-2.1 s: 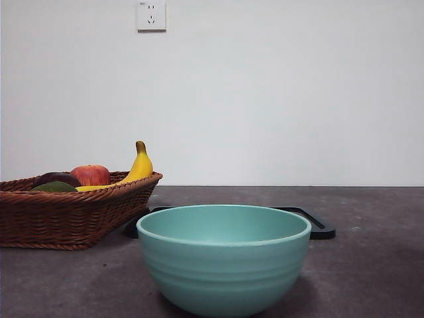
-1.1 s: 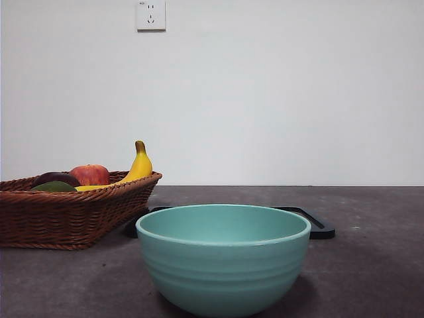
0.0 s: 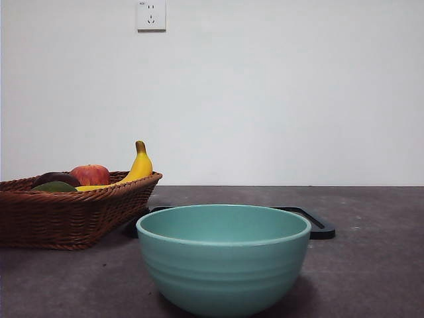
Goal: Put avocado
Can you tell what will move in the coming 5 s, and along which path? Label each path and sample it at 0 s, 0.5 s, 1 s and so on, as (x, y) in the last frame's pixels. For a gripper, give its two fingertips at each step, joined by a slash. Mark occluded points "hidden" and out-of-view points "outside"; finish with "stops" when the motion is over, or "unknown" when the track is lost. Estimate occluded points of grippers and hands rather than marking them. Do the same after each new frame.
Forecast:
green avocado: (54, 197) (54, 197) (54, 197) (54, 197) (70, 175) (137, 90) (211, 211) (224, 242) (230, 249) stops
left gripper: outside outside (34, 66)/(4, 82) (77, 159)/(22, 166) (94, 184)/(47, 187) (177, 92)/(120, 94) (255, 225)/(196, 213) (267, 252)/(214, 233) (247, 193)/(199, 186) (207, 98)/(167, 112) (102, 27)/(66, 63)

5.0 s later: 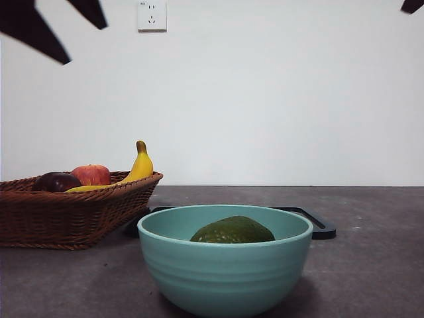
green avocado: (232, 248) (232, 248) (232, 248) (229, 248) (229, 164) (229, 167) (224, 191) (223, 197) stops
teal bowl: (225, 258) (225, 258) (225, 258) (225, 257) (223, 170) (228, 171) (223, 194) (222, 200) stops
left gripper: (104, 28)/(68, 63) (59, 1)/(34, 59) stops
right gripper: (378, 0)/(405, 12) (315, 106)/(354, 141) (257, 211)/(291, 213) (262, 231)/(275, 228) (259, 155)/(266, 154) (259, 159)/(265, 159) (252, 183)/(257, 183) (251, 178)/(264, 178) (269, 49)/(287, 54) outside (321, 4)/(336, 29)

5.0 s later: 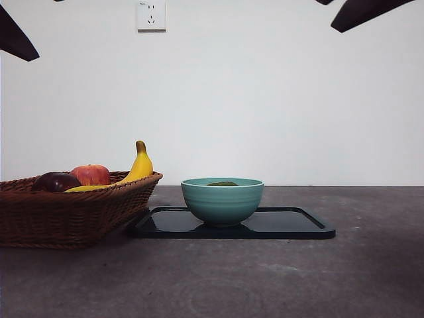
left gripper: (59, 1)/(34, 59) (52, 28)/(45, 35) (52, 28)/(45, 35) outside outside outside outside outside outside outside outside
right gripper: (321, 3)/(336, 30) (324, 13)/(331, 21) (324, 13)/(331, 21) (324, 13)/(331, 21) (324, 13)/(331, 21) (324, 13)/(331, 21) (324, 13)/(331, 21) (324, 13)/(331, 21) (324, 13)/(331, 21) outside outside

